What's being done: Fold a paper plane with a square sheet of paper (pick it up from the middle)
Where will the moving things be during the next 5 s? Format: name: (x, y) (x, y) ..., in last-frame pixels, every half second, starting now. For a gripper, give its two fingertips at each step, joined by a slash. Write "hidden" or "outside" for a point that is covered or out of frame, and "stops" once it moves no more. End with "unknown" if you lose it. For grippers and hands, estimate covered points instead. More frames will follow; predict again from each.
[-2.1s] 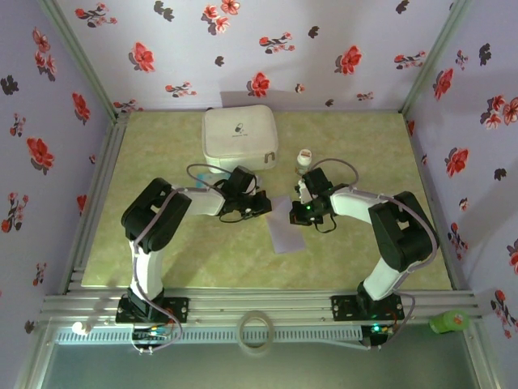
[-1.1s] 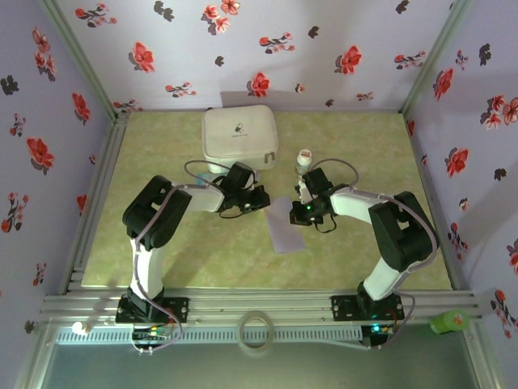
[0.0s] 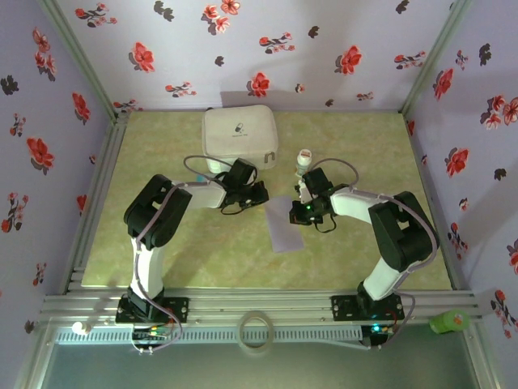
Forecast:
robot's left gripper: (265, 197)/(266, 197) (263, 194)/(263, 194) (252, 178)/(254, 178) (271, 211)/(272, 211) (277, 221)/(278, 221) (271, 229)/(273, 229) (283, 231)/(283, 231) (273, 240)/(273, 240) (285, 239)/(285, 239) (281, 251)/(281, 251) (275, 243)/(275, 243)

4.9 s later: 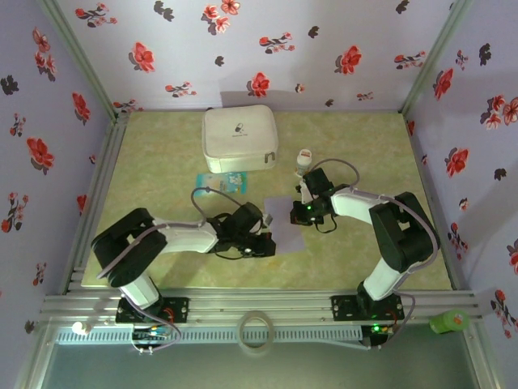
robot's left gripper: (275, 252)/(275, 252) (275, 196)/(275, 196) (275, 195)/(275, 195) (274, 201)/(274, 201) (275, 200)/(275, 200) (276, 200)/(276, 200) (278, 199)/(278, 198) (277, 194)/(281, 193) (274, 197)/(279, 197) (269, 205)/(276, 206) (279, 220)/(285, 228)
robot's right gripper: (293, 221)/(293, 221) (298, 201)/(301, 202) (308, 221)/(312, 224) (305, 225)/(311, 229) (299, 234)/(307, 239) (296, 233)/(304, 239) (292, 226)/(298, 231) (292, 225)/(294, 228) (290, 223)/(293, 226) (289, 223)/(291, 225) (289, 219)/(289, 219)

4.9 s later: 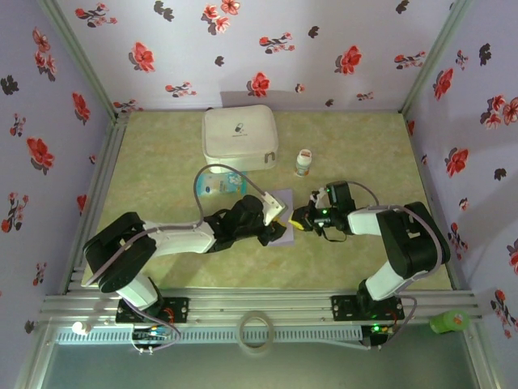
robot's left gripper: (279, 219)/(285, 225) (285, 229)/(292, 243) (287, 228)/(295, 242) (288, 227)/(294, 236) (290, 230)/(290, 231) (290, 227)/(290, 227) (289, 227)/(289, 227) (291, 228)/(291, 228) (291, 226)/(291, 226) (291, 225)/(291, 225) (286, 221)/(286, 222)
robot's right gripper: (289, 220)/(289, 221) (289, 216)/(289, 216) (289, 216)/(289, 216) (289, 216)/(290, 216) (290, 216)/(290, 217) (291, 215)/(296, 221) (305, 216)/(311, 221) (303, 225)/(304, 226) (298, 234)/(299, 234) (296, 239)/(296, 239) (301, 238)/(301, 238)

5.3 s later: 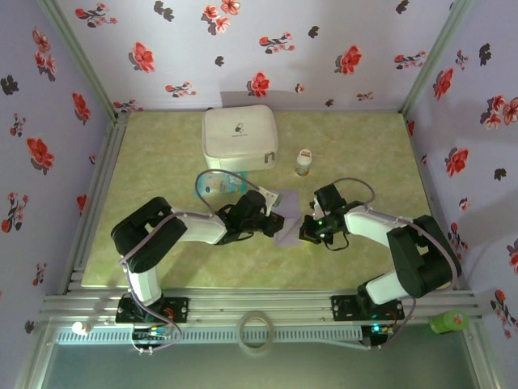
robot's right gripper: (302, 238)/(302, 238) (302, 238)/(302, 238) (302, 238)/(302, 238) (302, 238)/(302, 238) (302, 238)/(303, 238) (303, 238)/(303, 238) (303, 238)/(303, 238) (303, 238)/(303, 238) (303, 238)/(303, 238) (300, 226)/(300, 226) (289, 217)/(289, 217)

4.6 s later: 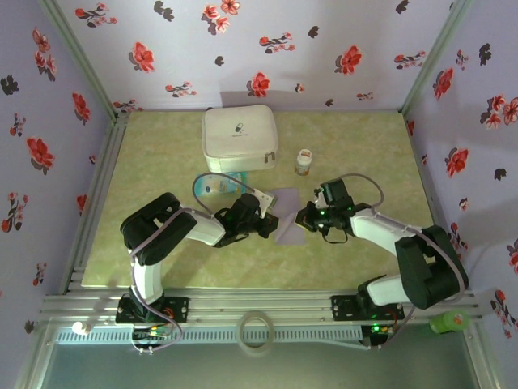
robot's right gripper: (296, 221)/(296, 221) (288, 218)/(288, 218) (285, 220)/(285, 220) (287, 224)/(287, 224) (291, 213)/(291, 213) (294, 217)/(294, 217) (298, 214)/(298, 214) (299, 210)/(299, 210) (289, 218)/(289, 218) stops

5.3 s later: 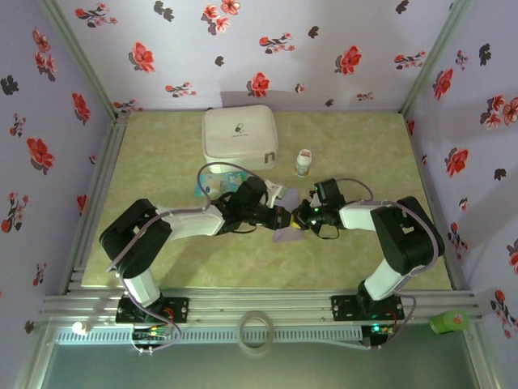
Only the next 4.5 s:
robot's left gripper: (293, 219)/(293, 219) (291, 230)/(291, 230) (290, 230)/(290, 230) (288, 231)/(288, 232) (284, 235)/(284, 235) (281, 237)/(281, 237) (270, 244)/(270, 244) (285, 224)/(285, 224) (283, 231)/(283, 231) (283, 232)/(283, 232)

